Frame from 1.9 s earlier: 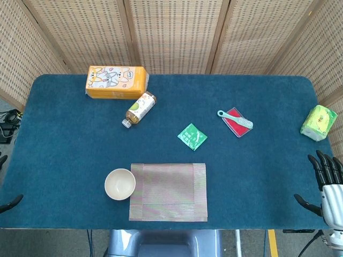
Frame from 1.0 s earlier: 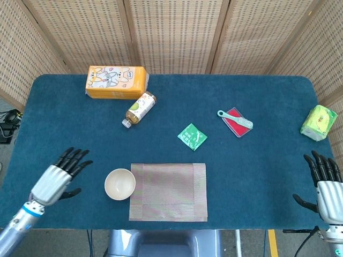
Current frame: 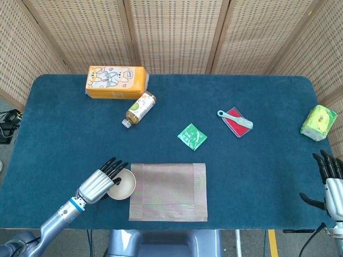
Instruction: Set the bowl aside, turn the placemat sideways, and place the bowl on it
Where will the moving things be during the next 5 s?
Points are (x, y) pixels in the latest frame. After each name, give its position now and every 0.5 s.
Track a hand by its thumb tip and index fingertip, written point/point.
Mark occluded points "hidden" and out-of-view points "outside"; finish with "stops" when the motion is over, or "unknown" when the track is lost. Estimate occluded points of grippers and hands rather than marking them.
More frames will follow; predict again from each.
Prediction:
cream bowl: (120, 184) (119, 169) (100, 137) (84, 127) (88, 130) (81, 128) stops
left robot hand: (109, 194)/(118, 183) (105, 179)/(109, 174) (91, 152)/(93, 146) (80, 142)/(79, 135) (94, 152)/(94, 116) (118, 196)/(129, 185) (128, 212)/(139, 206) (131, 216)/(139, 211) (133, 215)/(143, 209) (137, 212)/(143, 210) (140, 208)/(142, 210)
right robot hand: (300, 193)/(313, 154) (298, 194)/(311, 154) (297, 193)/(309, 154) (295, 193)/(307, 153) (295, 193)/(306, 153) (298, 191)/(310, 153) (300, 191)/(313, 152) stops

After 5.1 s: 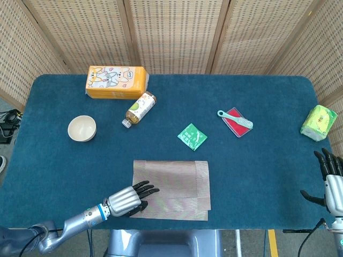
taupe woven placemat: (171, 190) (169, 190) (170, 176) (160, 162) (158, 160) (159, 160) (159, 160) (159, 160) (158, 160) (156, 157) (154, 155)
left robot hand: (140, 208)/(142, 210) (152, 179)/(154, 178) (140, 127)/(143, 124) (114, 128)/(118, 109) (77, 136)/(72, 101) (50, 155)/(39, 114) (42, 164)/(29, 124) (41, 164)/(29, 124) (42, 164)/(30, 124) (43, 164)/(31, 124) (44, 164)/(33, 125)
right robot hand: (301, 191)/(315, 152) (301, 190)/(314, 152) (303, 190)/(318, 151) (302, 191)/(315, 151) (284, 189)/(285, 151) (249, 193)/(235, 160) (218, 199)/(196, 174) (205, 199)/(183, 179) (201, 195)/(180, 178) (195, 190)/(177, 175) (189, 187)/(180, 179)

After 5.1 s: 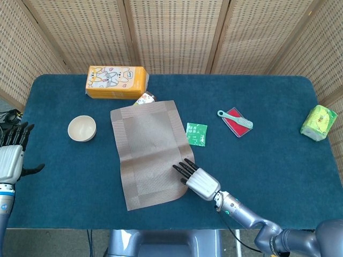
taupe woven placemat: (153, 155) (160, 164) (195, 170) (210, 165) (212, 160) (212, 160) (212, 160) (212, 160) (214, 159) (218, 158) (218, 158)
green tea sachet: (196, 134) (197, 134) (207, 131) (209, 127) (207, 125) stops
left robot hand: (44, 164)/(34, 125) (46, 165)/(37, 126) (47, 165)/(37, 125) (49, 166)/(42, 127) (61, 166)/(58, 128) (102, 166)/(113, 134) (139, 175)/(162, 161) (153, 177)/(174, 167) (161, 178)/(180, 170) (167, 178)/(184, 170) (168, 177)/(182, 171)
right robot hand: (188, 186)/(181, 180) (200, 194)/(194, 189) (238, 171)/(230, 164) (251, 147)/(239, 134) (258, 141)/(247, 119) (278, 167)/(281, 130) (280, 179)/(290, 142) (281, 179)/(291, 141) (282, 179)/(293, 141) stops

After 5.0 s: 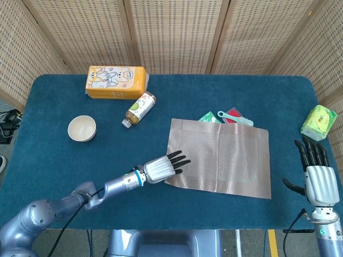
cream bowl: (82, 128) (82, 128) (82, 128) (82, 128) (82, 128) (82, 128) (82, 128) (82, 128) (82, 128) (83, 128) (101, 128)
taupe woven placemat: (218, 158) (217, 160) (199, 163) (176, 170) (167, 177) (163, 179) stops
left robot hand: (168, 177)/(182, 171) (171, 176)/(178, 172) (147, 171)/(153, 167) (127, 188)/(134, 183) (122, 204)/(129, 199) (118, 206)/(125, 201) (104, 204)/(126, 182) (77, 168)/(85, 131) (75, 148)/(79, 123) (85, 142)/(86, 135) (94, 142)/(95, 139)
right robot hand: (282, 179)/(295, 141) (283, 180)/(296, 141) (282, 181)/(295, 143) (282, 182)/(296, 143) (282, 183)/(297, 143) (282, 183)/(296, 143) (281, 183)/(294, 143) (277, 183)/(288, 144) stops

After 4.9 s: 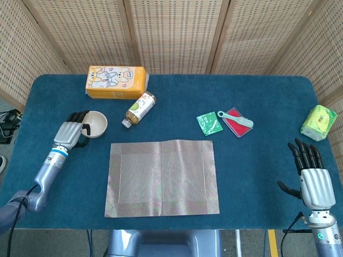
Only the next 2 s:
cream bowl: (93, 124) (132, 145) (165, 180) (161, 178) (156, 178)
left robot hand: (88, 138)/(88, 134) (120, 158)/(123, 155) (150, 188)/(152, 186) (146, 188)/(156, 175) (141, 190)/(162, 162)
right robot hand: (278, 182)/(288, 143) (279, 182)/(291, 142) (281, 181)/(293, 142) stops

